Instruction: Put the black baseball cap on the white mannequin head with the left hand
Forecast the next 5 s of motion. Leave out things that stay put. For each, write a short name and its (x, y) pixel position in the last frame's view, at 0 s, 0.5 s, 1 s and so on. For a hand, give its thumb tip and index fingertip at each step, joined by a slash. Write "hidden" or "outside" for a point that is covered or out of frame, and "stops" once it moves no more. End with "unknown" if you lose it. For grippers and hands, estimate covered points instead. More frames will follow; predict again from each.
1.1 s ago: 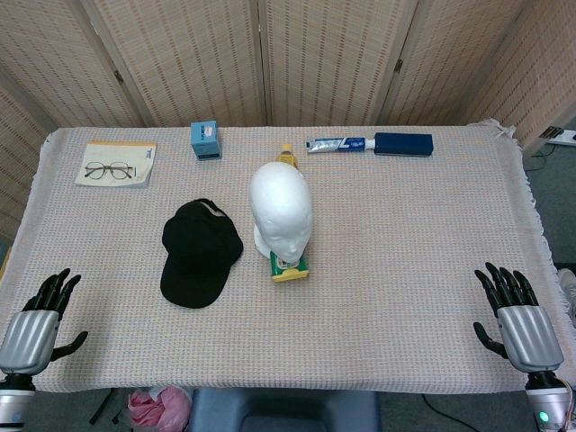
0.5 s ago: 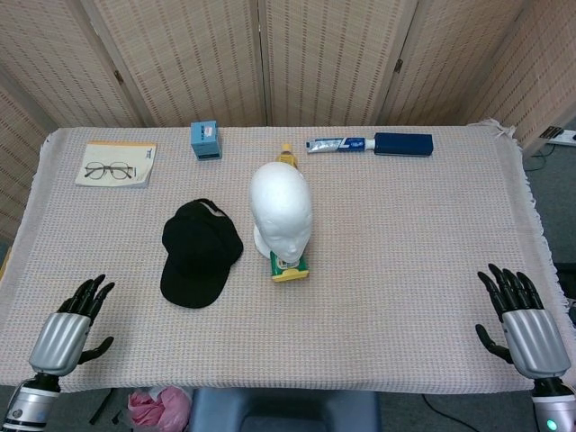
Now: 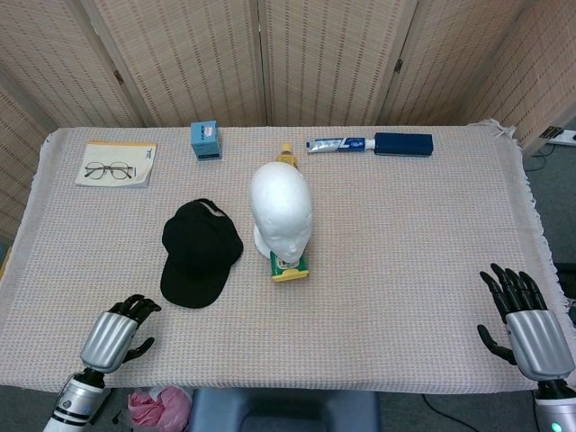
black baseball cap: (201, 253) (201, 253) (201, 253) (201, 253) (201, 253) (199, 249) (196, 242) (191, 233) (169, 213) (146, 185) (167, 160)
left robot hand: (153, 338)/(161, 309) (171, 326)/(174, 299) (186, 320)/(192, 295) (191, 312)/(196, 290) (193, 307)/(196, 285) (191, 300)/(192, 282) (188, 294)/(187, 279) (177, 283)/(175, 269) (153, 267)/(150, 255) (133, 247)/(129, 236) (143, 224)/(140, 210)
right robot hand: (479, 325)/(481, 272) (486, 325)/(490, 271) (490, 326)/(496, 272) (493, 327)/(500, 272) (497, 326)/(505, 271) (498, 325)/(505, 270) (496, 324)/(503, 269) (493, 327)/(500, 272) stops

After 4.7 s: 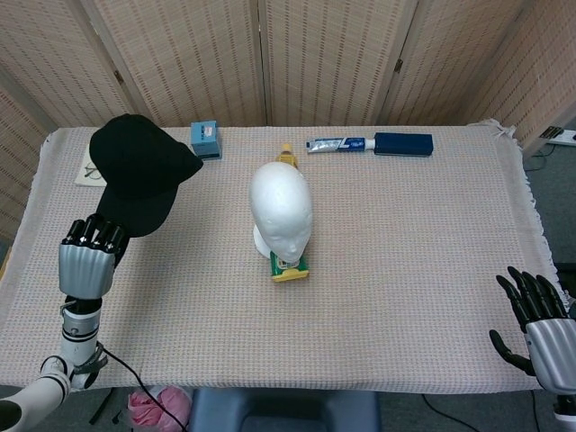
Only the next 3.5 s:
black baseball cap: (140, 174) (184, 150) (240, 158) (263, 185) (274, 204) (271, 213) (275, 217) (278, 219)
left robot hand: (128, 239)/(124, 229) (153, 214)/(151, 198) (206, 220)/(212, 204) (234, 243)/(240, 227) (250, 264)/(257, 249) (244, 273)/(251, 258) (236, 271)/(249, 246) (213, 270)/(229, 238)
right robot hand: (491, 330)/(497, 275) (493, 330)/(500, 275) (500, 332)/(509, 276) (506, 338)/(515, 281) (508, 342)/(517, 286) stops

